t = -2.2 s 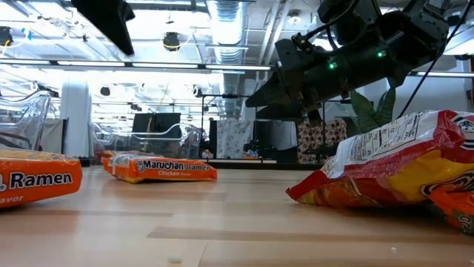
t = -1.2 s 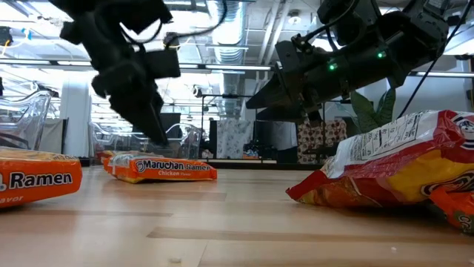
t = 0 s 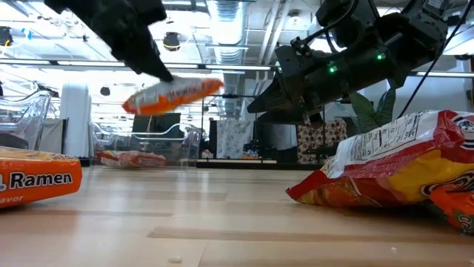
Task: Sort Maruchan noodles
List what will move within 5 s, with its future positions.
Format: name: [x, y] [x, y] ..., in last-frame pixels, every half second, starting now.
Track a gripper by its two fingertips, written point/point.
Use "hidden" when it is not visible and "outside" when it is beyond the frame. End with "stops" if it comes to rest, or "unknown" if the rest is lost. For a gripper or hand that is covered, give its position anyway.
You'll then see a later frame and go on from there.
orange chicken ramen packet: [173, 96] [65, 15] hidden [2, 119] stops
red beef ramen packet: hidden hidden hidden hidden hidden hidden hidden hidden hidden [293, 117] [204, 90]
robot's left gripper: [171, 77]/[171, 77] outside outside outside [85, 42]/[71, 34] [155, 64]/[142, 55] [154, 68]/[142, 57] [153, 67]/[141, 55] [156, 66]/[147, 54] outside outside
robot's right gripper: [249, 110]/[259, 120] [249, 110]/[259, 120] [249, 110]/[259, 120] [249, 110]/[259, 120] [249, 110]/[259, 120] [248, 103]/[258, 114] [319, 127]/[337, 129] [346, 152]/[369, 149] [359, 166]/[363, 165] [289, 108]/[289, 109] [192, 73]/[192, 73]

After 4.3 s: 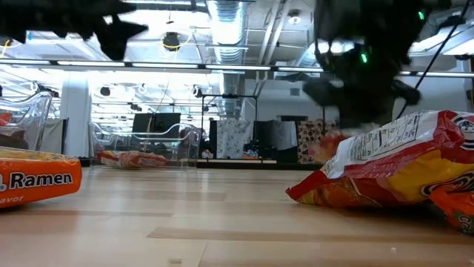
orange chicken ramen packet: [22, 177] [22, 177] [22, 177] [22, 177] [22, 177] [22, 177] [22, 177] [22, 177] [18, 180] [20, 165] [40, 142]
red beef ramen packet: [347, 145] [213, 75] [190, 112] [167, 149] [162, 156] stops
robot's left gripper: [146, 24]/[136, 8] outside outside outside outside [128, 17]/outside [158, 44]/[140, 25] [95, 83]/[48, 64] [79, 153]/[17, 150] [60, 172]/[9, 172] [125, 168]/[125, 168]
robot's right gripper: [339, 138]/[339, 138] [212, 68]/[212, 68] [176, 84]/[176, 84] [161, 88]/[170, 95] [207, 67]/[220, 72] [296, 100]/[307, 98] [263, 92]/[274, 100] [260, 90]/[271, 97] stops

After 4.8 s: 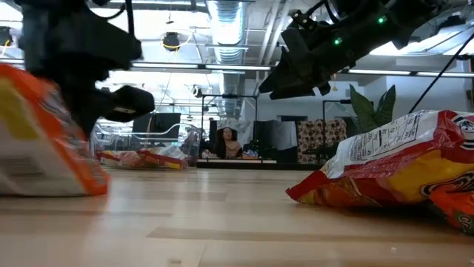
orange chicken ramen packet: [33, 137] [49, 150] [65, 163] [78, 173] [78, 173] [78, 173] [78, 173] [78, 173] [80, 173] [71, 143] [50, 84]
robot's left gripper: [77, 174]/[76, 174] [144, 151]/[144, 151] [153, 124]/[153, 124] [147, 123]/[147, 123] [111, 111]/[105, 109] [124, 119]/[80, 104] [138, 124]/[91, 119] [138, 125]/[89, 124] [137, 153]/[84, 159] [128, 183]/[124, 184] [150, 57]/[150, 57]

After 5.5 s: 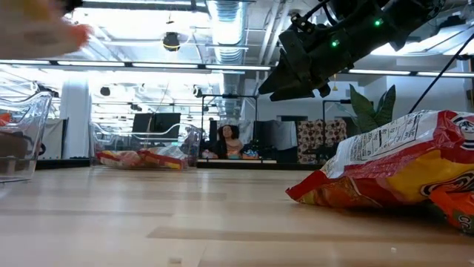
red beef ramen packet: [401, 161] [401, 161] [401, 161] [401, 161] [401, 161] [401, 161] [401, 161] [394, 167] [324, 169] [262, 168] [269, 168]
robot's left gripper: [15, 3]/[15, 3] outside outside [123, 22]/[96, 10] [165, 38]/[148, 27] [149, 12]/outside outside outside outside outside [152, 14]/[140, 1]
robot's right gripper: [260, 91]/[271, 98] [260, 91]/[271, 98] [260, 91]/[271, 98] [257, 84]/[268, 93] [254, 59]/[260, 77] [391, 21]/[378, 64] outside/[457, 111] outside [292, 151]/[292, 151] [194, 145]/[194, 145] [262, 77]/[262, 77]

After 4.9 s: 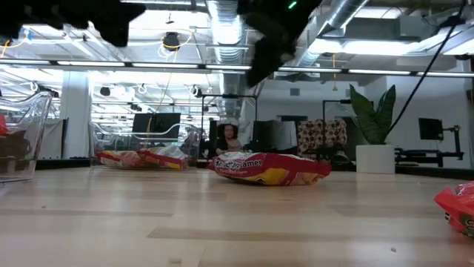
red beef ramen packet: [269, 168] [269, 168] [269, 168] [269, 168] [269, 169] [270, 170] [260, 130] [181, 74] [145, 122] [135, 135] [133, 138]
robot's left gripper: [144, 6]/outside [194, 66]/[187, 60] [232, 135]/[230, 133] [229, 155]/[227, 150] [226, 159]/[223, 156] [230, 175]/[227, 178] [232, 114]/[232, 114] [153, 61]/[153, 61] [134, 107]/[136, 108] [142, 88]/[150, 90] [153, 51]/[145, 32]
robot's right gripper: [248, 89]/[248, 89] [305, 83]/[305, 83] [296, 71]/[297, 72] [291, 72]/[292, 72] [290, 70]/[291, 70] [290, 69]/[291, 70] [290, 69]/[291, 70] [289, 68]/[290, 68] [289, 67]/[290, 68] [289, 67]/[290, 68] [279, 44]/[280, 50]

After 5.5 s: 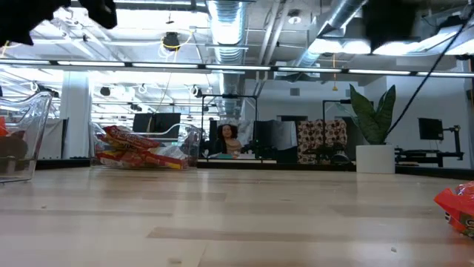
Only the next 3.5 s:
orange chicken ramen packet: [465, 210] [465, 210] [465, 210] [461, 209] [456, 207] [360, 195] [263, 183] [186, 174]
robot's left gripper: outside outside outside outside outside outside outside [157, 51]/[146, 36]
robot's right gripper: [367, 23]/[367, 57] outside outside [453, 159]/[452, 159] outside outside [235, 154]/[235, 154] [238, 127]/[238, 126]

